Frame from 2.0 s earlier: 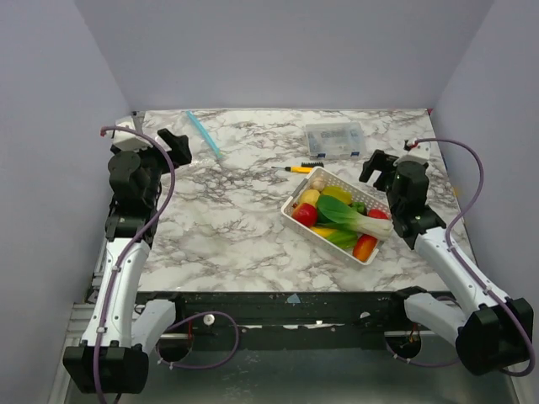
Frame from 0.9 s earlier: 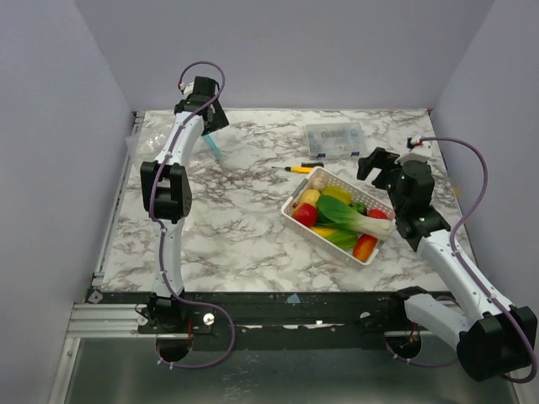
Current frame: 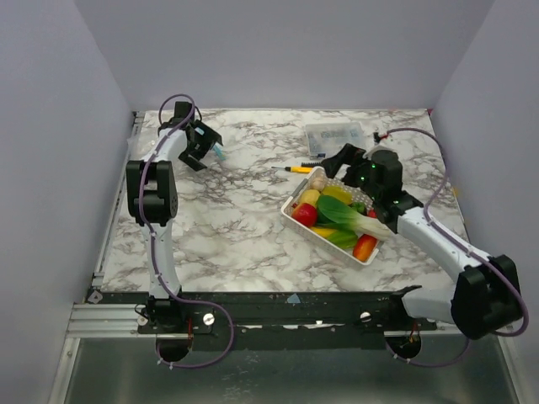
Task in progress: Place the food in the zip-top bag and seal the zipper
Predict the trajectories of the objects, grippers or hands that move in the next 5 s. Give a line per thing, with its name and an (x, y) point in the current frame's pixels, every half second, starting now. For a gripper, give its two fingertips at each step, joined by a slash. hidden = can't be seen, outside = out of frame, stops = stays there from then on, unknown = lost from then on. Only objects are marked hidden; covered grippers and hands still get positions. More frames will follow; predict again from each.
clear zip-top bag with blue zipper: (175, 146) (175, 146) (175, 146) (175, 146) (178, 146) (180, 147) (185, 149) (193, 156) (195, 173) (195, 192) (195, 192)
robot's left gripper: (206, 166)/(220, 146) (191, 164)/(210, 144) (135, 175)/(154, 154) (139, 181)/(156, 162) (150, 175)/(160, 161) (160, 191)/(170, 171) (167, 172)/(168, 169) (173, 176)/(173, 176) (168, 209)/(170, 207) (158, 198)/(182, 186) (204, 166)/(227, 162)
robot's right gripper: (323, 161)/(346, 168) (263, 148)/(283, 157) (236, 157)/(254, 167) (256, 151)/(275, 160) (264, 147)/(282, 156) (266, 144)/(284, 153) (269, 142)/(288, 152) (272, 151)/(293, 159) (266, 164)/(290, 167) (266, 168)/(290, 170) (289, 165)/(316, 170)

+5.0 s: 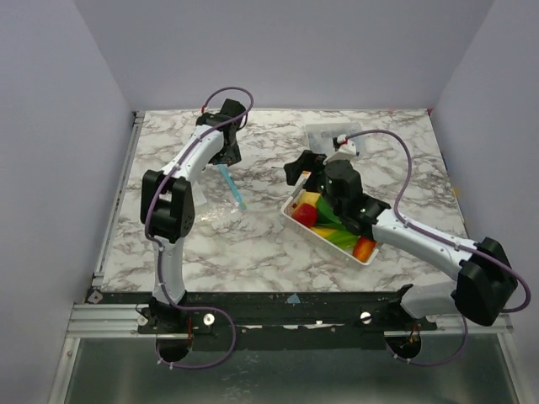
clear zip-top bag with blue zipper: (195, 192) (195, 192) (195, 192) (195, 192) (195, 192) (191, 193) (186, 196) (197, 216) (205, 218) (209, 220) (211, 221)
robot's left gripper: (202, 168)/(225, 164) (212, 171)/(234, 168) (207, 180)/(231, 176) (193, 176)/(222, 167) (203, 180)/(233, 183) (204, 183)/(234, 187) (206, 183)/(236, 188) (193, 182)/(225, 181) (200, 186)/(227, 178) (210, 196)/(233, 191) (219, 197)/(233, 196)
robot's right gripper: (287, 165)/(313, 169) (305, 168)/(332, 173) (277, 177)/(302, 179) (230, 170)/(251, 170) (216, 180)/(233, 179) (211, 181)/(221, 181) (211, 187)/(212, 187) (222, 197)/(222, 197) (227, 206)/(227, 206) stops

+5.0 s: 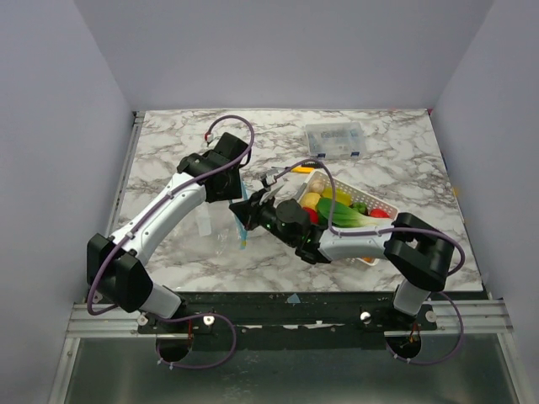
green and white bok choy: (351, 217) (352, 217) (353, 216) (352, 216) (347, 216) (345, 215) (349, 209) (350, 198) (339, 208) (329, 215) (334, 210)
robot's left gripper: (219, 197)/(233, 196) (224, 194)/(225, 194) (232, 190)/(232, 190) (234, 197)/(234, 197) (236, 198)/(237, 198) stops
robot's right gripper: (230, 205)/(230, 205) (231, 214)/(243, 208) (287, 213)/(312, 218) (340, 220)/(359, 243) (352, 198)/(366, 223) (343, 200)/(356, 224) (356, 206)/(359, 213) (367, 184)/(368, 184) (345, 191)/(347, 190) (325, 200)/(337, 196) (319, 203)/(345, 202)

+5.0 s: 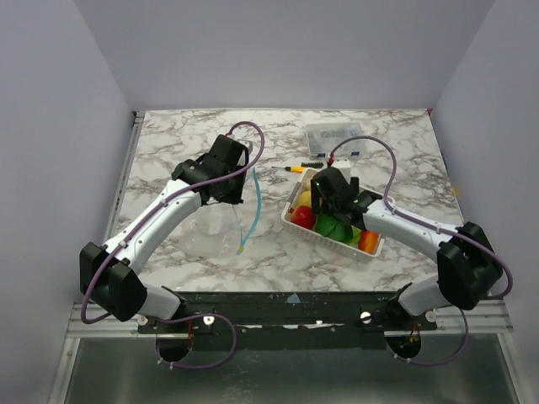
clear zip-top bag with blue zipper: (220, 216) (220, 216) (219, 217) (219, 217) (219, 216) (220, 216) (222, 215) (225, 213) (231, 210) (235, 208) (240, 209)
green and white bok choy: (334, 210) (336, 206) (339, 200) (305, 204) (287, 214) (277, 217) (263, 213) (254, 211) (253, 211) (252, 214) (248, 215)
robot's left gripper: (238, 199)/(239, 199) (238, 199)/(239, 199) (238, 200)/(238, 200) (236, 198)/(236, 198) (234, 195)/(234, 195) (234, 195)/(235, 195) (239, 195)/(240, 195) (246, 196)/(246, 196) (251, 197)/(252, 197) (250, 198)/(250, 198) (254, 204)/(255, 204)
robot's right gripper: (319, 203)/(345, 202) (327, 208)/(354, 211) (339, 201)/(344, 201) (313, 185)/(317, 184) (287, 218)/(290, 218) (277, 220)/(280, 221) (260, 219)/(262, 219) (251, 200)/(254, 200) (247, 193)/(254, 195) (247, 209)/(261, 211) (251, 209)/(252, 209)

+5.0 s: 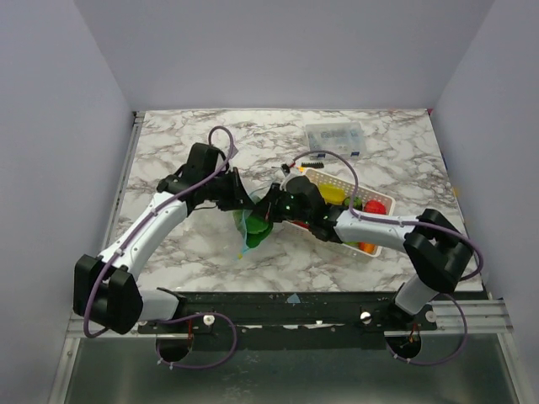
clear zip-top bag with blue zipper: (241, 210) (249, 201) (251, 210) (252, 218) (252, 219) (251, 222) (233, 215) (227, 212) (225, 208) (211, 198) (219, 208)
green and white bok choy: (248, 215) (251, 197) (248, 217) (250, 227) (251, 229) (248, 233) (230, 229) (226, 227) (224, 223) (211, 209) (217, 223)
robot's left gripper: (255, 205)/(255, 205) (258, 208)/(258, 208) (258, 203)/(258, 203) (252, 199)/(253, 199) (252, 201)/(252, 201) (250, 205)/(250, 205) (230, 198)/(231, 197) (214, 197)/(224, 196) (215, 197)/(220, 197) (194, 180)/(195, 180) (205, 187)/(205, 187)
robot's right gripper: (252, 209)/(252, 209) (256, 194)/(256, 194) (242, 205)/(251, 205) (249, 208)/(268, 208) (270, 193)/(293, 193) (269, 209)/(280, 208) (245, 203)/(245, 203) (235, 198)/(235, 198) (230, 197)/(230, 197) (222, 188)/(222, 188) (223, 195)/(232, 194)

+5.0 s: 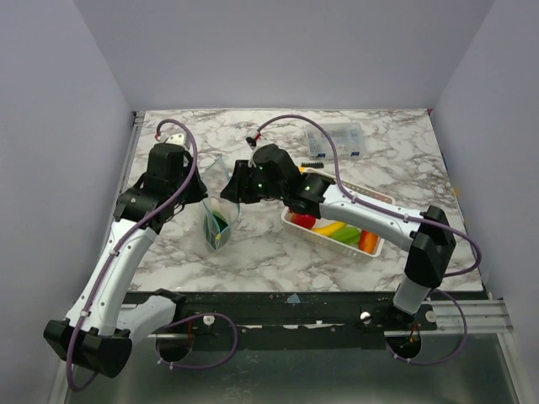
clear zip-top bag with blue zipper: (219, 208) (227, 205) (228, 206) (228, 209) (228, 211) (227, 213) (225, 214) (228, 216) (232, 217) (236, 217) (237, 216)
green and white bok choy: (216, 223) (221, 222) (221, 223) (220, 225) (220, 226) (220, 225) (220, 223) (223, 226) (226, 228) (230, 230) (231, 231)
red pomegranate: (303, 217) (303, 217) (303, 217) (303, 217) (304, 217) (282, 215) (255, 213) (246, 207) (240, 204) (235, 201) (233, 200)
robot's left gripper: (204, 187)/(204, 187) (216, 184)/(216, 184) (218, 188)/(218, 188) (220, 189)/(221, 189) (222, 191)/(222, 191) (222, 191)/(223, 191) (221, 189)/(221, 189) (223, 191)/(224, 190) stops
robot's right gripper: (222, 195)/(230, 194) (269, 182)/(291, 180) (307, 205)/(337, 206) (299, 211)/(325, 214) (296, 216)/(316, 218) (299, 206)/(320, 207) (253, 217)/(271, 205) (230, 207)/(249, 195) (231, 200)/(257, 189) (232, 195)/(259, 185) (283, 197)/(315, 191)

